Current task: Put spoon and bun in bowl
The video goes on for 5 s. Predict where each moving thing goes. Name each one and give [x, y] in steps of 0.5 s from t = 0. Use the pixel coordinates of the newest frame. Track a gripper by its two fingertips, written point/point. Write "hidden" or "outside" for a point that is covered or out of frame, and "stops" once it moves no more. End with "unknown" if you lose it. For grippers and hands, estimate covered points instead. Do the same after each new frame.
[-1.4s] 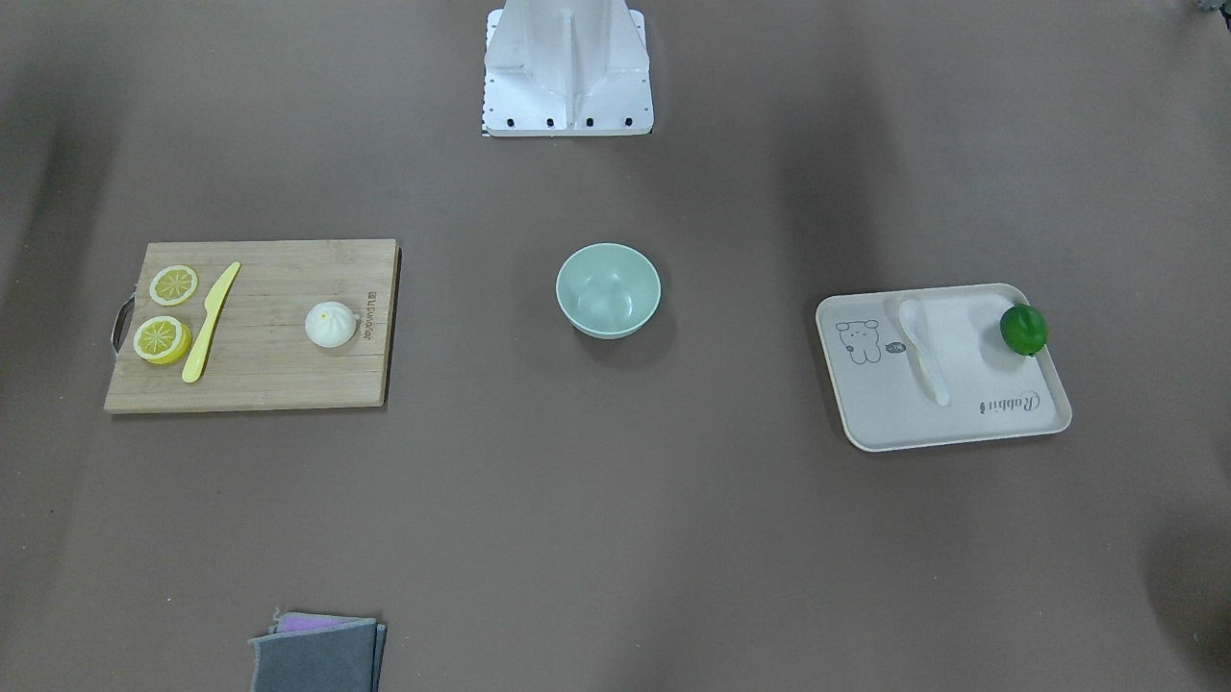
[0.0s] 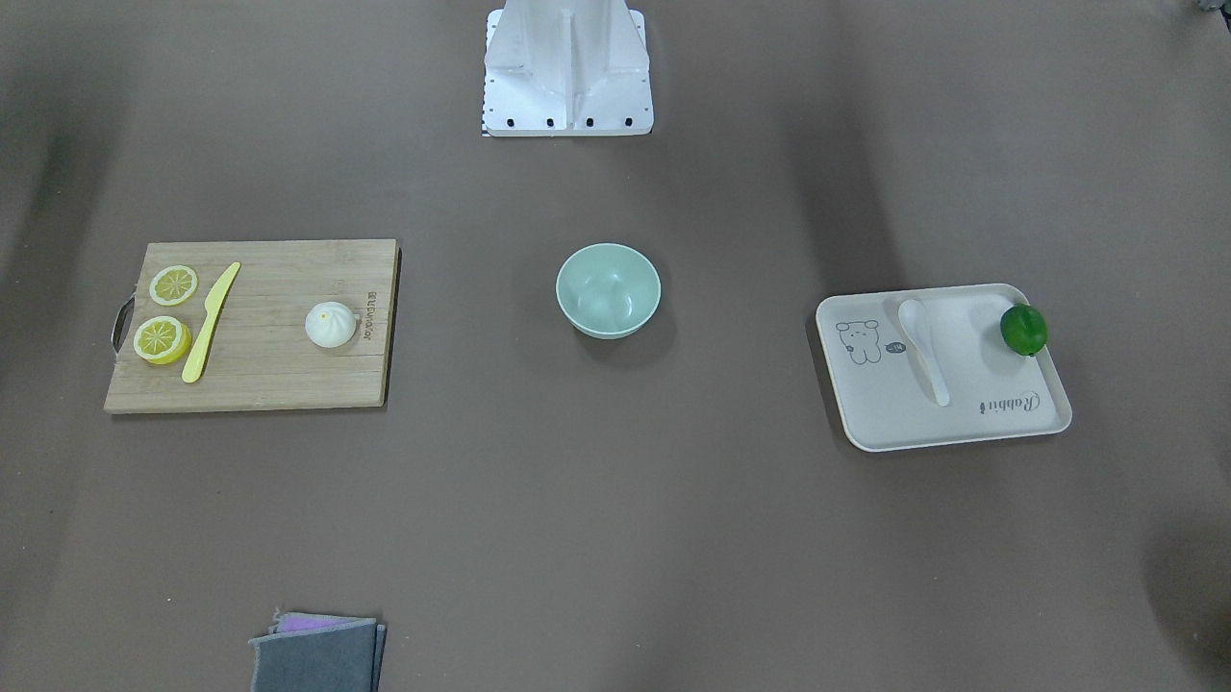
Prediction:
robot's left gripper: outside outside outside outside outside [1198, 286]/[1125, 279] [1051, 360]/[989, 355] [979, 363]/[932, 359] [949, 355]/[906, 353] [945, 357]/[909, 355] [931, 358]/[920, 357]
robot's right gripper: outside outside outside outside outside outside [182, 298]/[103, 309] [255, 300]/[179, 309] [269, 300]/[194, 309] stops

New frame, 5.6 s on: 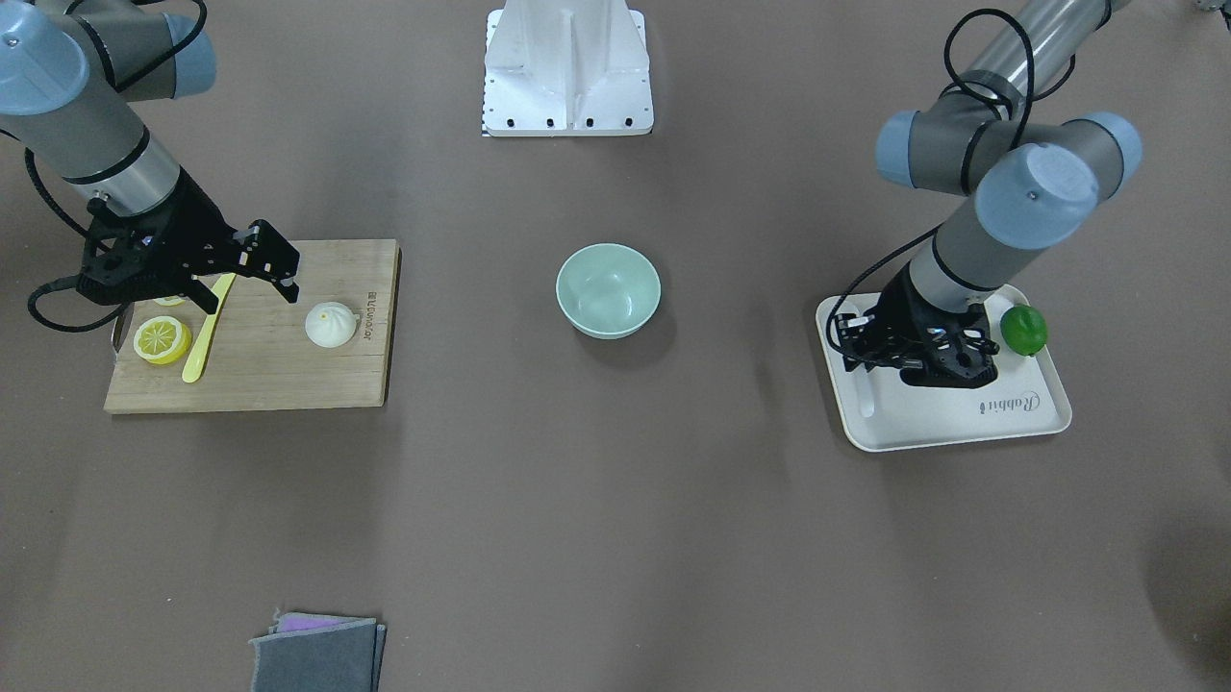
white spoon: [860, 365] [758, 347] [656, 328] [622, 321] [615, 318] stops
white bun: [331, 325] [331, 325] [331, 325] [331, 325] [331, 325] [339, 324] [396, 319] [512, 299] [574, 286] [595, 278] [610, 273]
robot's left gripper: [861, 364]/[849, 364] [714, 343]/[702, 342] [642, 318]/[630, 317] [617, 314]/[605, 313] [631, 317]/[588, 312] [644, 314]/[575, 305] [681, 295]/[610, 280] [840, 306]/[767, 280] [902, 320]/[827, 291] [915, 320]/[841, 292] [992, 325]/[917, 299]
robot's right gripper: [290, 296]/[215, 305] [326, 294]/[256, 303] [340, 296]/[273, 305] [348, 308]/[282, 315] [351, 323]/[292, 329] [336, 324]/[315, 326] [395, 319]/[380, 322] [536, 297]/[527, 298] [608, 288]/[593, 289] [571, 291]/[509, 294] [324, 312]/[249, 322]

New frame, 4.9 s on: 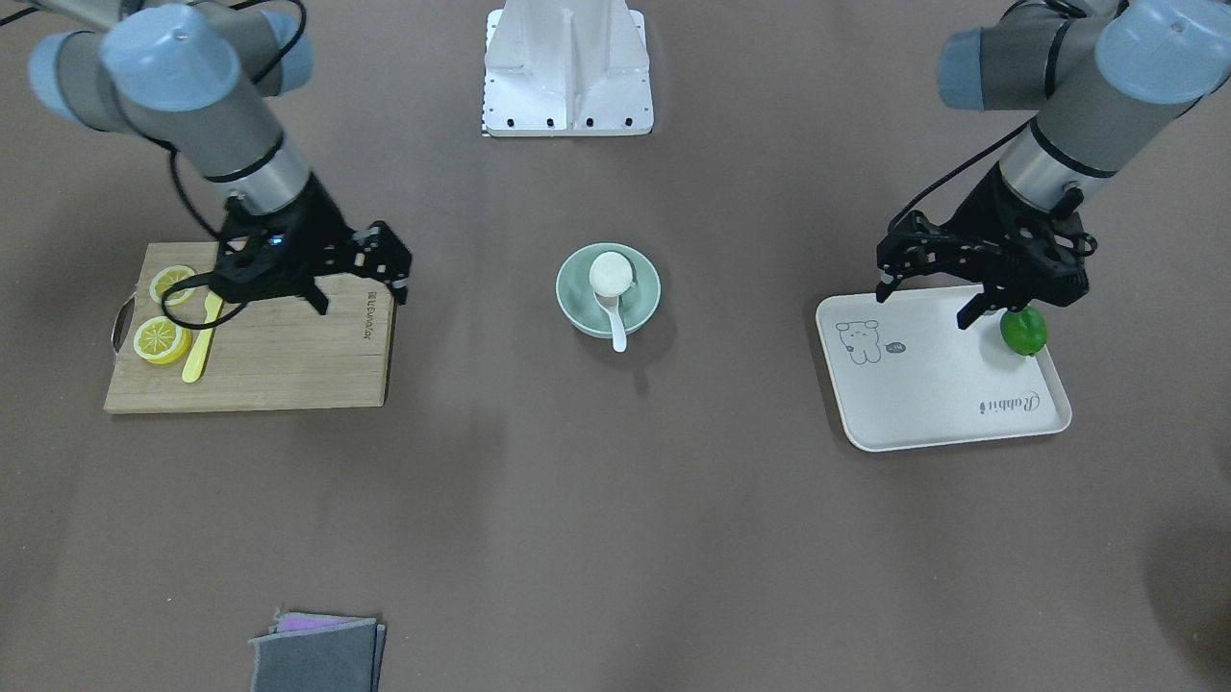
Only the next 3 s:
robot's left gripper: [958, 323]/[884, 298] [1090, 314]/[1012, 290] [1229, 265]/[1151, 245] outside/[1217, 218] outside outside outside
robot's right gripper: [399, 301]/[327, 309] [128, 334]/[41, 351] outside outside outside outside outside

